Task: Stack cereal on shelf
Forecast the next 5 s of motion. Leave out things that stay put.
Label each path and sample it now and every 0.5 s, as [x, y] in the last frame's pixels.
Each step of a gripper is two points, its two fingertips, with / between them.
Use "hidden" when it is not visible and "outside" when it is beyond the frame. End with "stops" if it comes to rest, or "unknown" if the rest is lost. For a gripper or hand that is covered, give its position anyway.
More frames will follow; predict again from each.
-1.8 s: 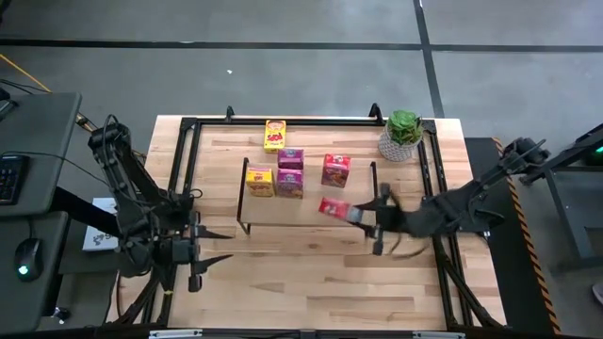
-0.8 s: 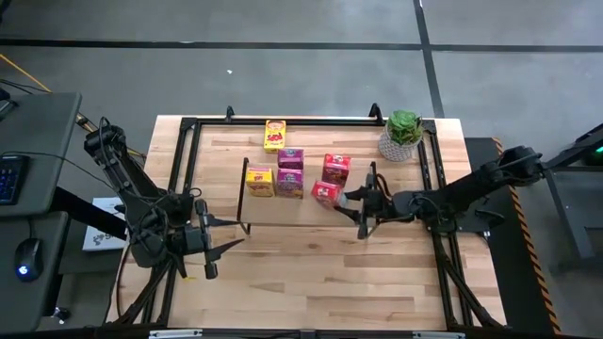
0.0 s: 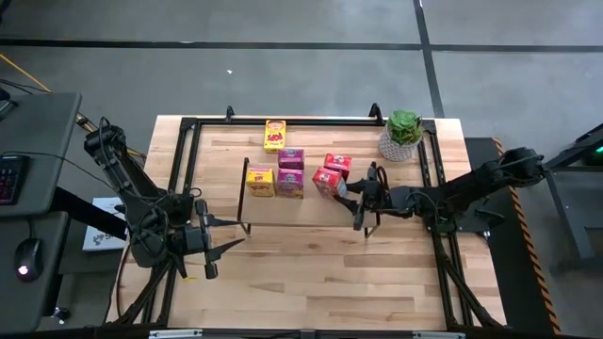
robot's left gripper: [242, 223]/[244, 238] [242, 223]/[244, 238] [242, 223]/[244, 238] [242, 226]/[245, 241] [243, 222]/[246, 237] [218, 111]/[232, 119] [225, 90]/[237, 96] [247, 113]/[256, 115] [256, 123]/[264, 124] [259, 134]/[267, 135] [262, 139]/[270, 141]
robot's right gripper: [333, 196]/[336, 187] [333, 201]/[335, 192] [332, 205]/[336, 188] [341, 204]/[344, 187] [352, 197]/[353, 180] stops

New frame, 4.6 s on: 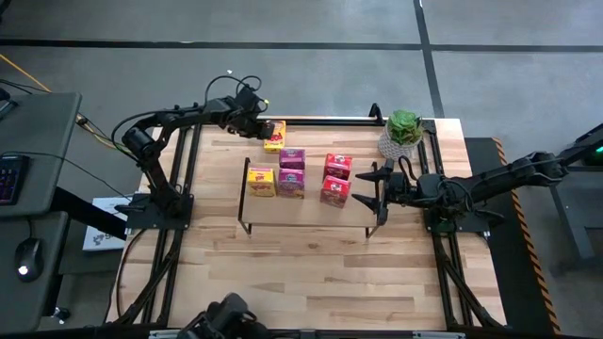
yellow cereal box: [274, 136] [275, 136] [276, 133] [269, 114] [257, 95] [261, 106] [284, 176] [287, 248] [277, 267] [269, 259] [273, 259]
robot's left gripper: [259, 135]/[267, 137] [262, 139]/[270, 141] [265, 136]/[265, 136] [262, 120]/[262, 120] [243, 96]/[243, 96] [243, 103]/[243, 104] [271, 170]/[271, 170] [274, 242]/[274, 242] [266, 258]/[266, 258] [263, 257]/[263, 257] [270, 255]/[270, 255]

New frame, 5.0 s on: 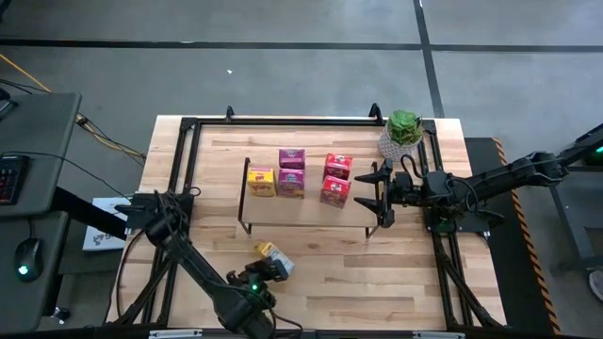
yellow cereal box: [273, 259] [283, 244] stops
robot's left gripper: [270, 255]/[270, 255] [282, 250]/[282, 250] [285, 249]/[285, 249] [286, 253]/[285, 252] [289, 256]/[287, 255] [298, 264]/[289, 261] [296, 271]/[286, 268] [284, 270]/[275, 272] [274, 264]/[273, 277] [276, 261]/[273, 274] [293, 246]/[289, 259]

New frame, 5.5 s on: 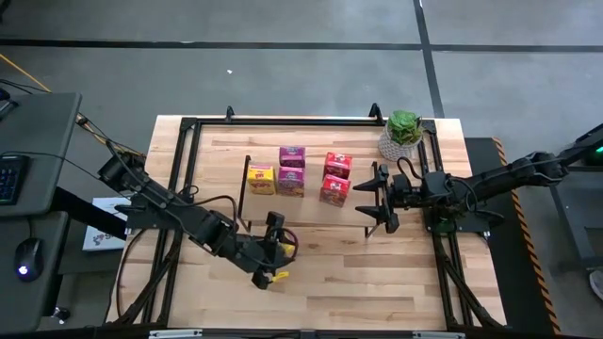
robot's left gripper: [298, 245]/[295, 258] [302, 240]/[296, 258] [304, 234]/[299, 256] [307, 237]/[298, 256] [301, 244]/[287, 258] [298, 233]/[284, 248] [298, 231]/[285, 247] [296, 236]/[282, 250] [292, 238]/[283, 247] [282, 256]/[276, 265] [278, 231]/[274, 243]

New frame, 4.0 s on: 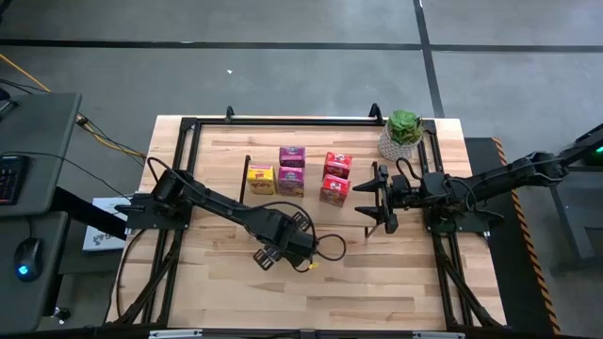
robot's left gripper: [292, 238]/[283, 247] [282, 256]/[276, 265] [278, 231]/[274, 243] [261, 201]/[261, 212] [256, 201]/[255, 211] [259, 189]/[257, 205] [262, 187]/[259, 205] [265, 188]/[263, 205] [271, 184]/[269, 202] [280, 178]/[277, 198] [277, 182]/[275, 199]

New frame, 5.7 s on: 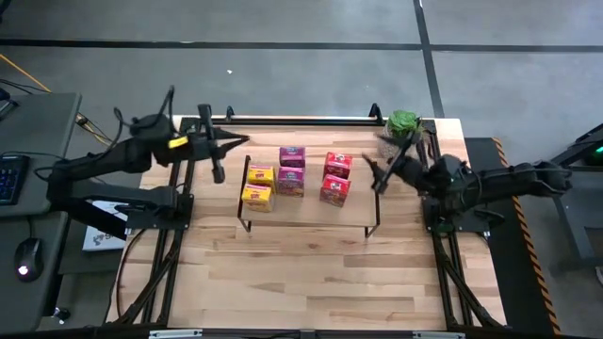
robot's left gripper: [249, 136]/[249, 137] [244, 113]/[244, 113] [228, 119]/[228, 119] [229, 125]/[229, 125] [233, 126]/[233, 126] [237, 127]/[237, 127] stops
robot's right gripper: [361, 155]/[373, 136] [363, 93]/[376, 81] [335, 75]/[340, 68] [285, 91]/[293, 85] [291, 130]/[292, 130] [296, 140]/[296, 140] [293, 143]/[293, 143] [291, 147]/[291, 147] [290, 152]/[290, 152] [292, 156]/[292, 156] [291, 157]/[291, 157]

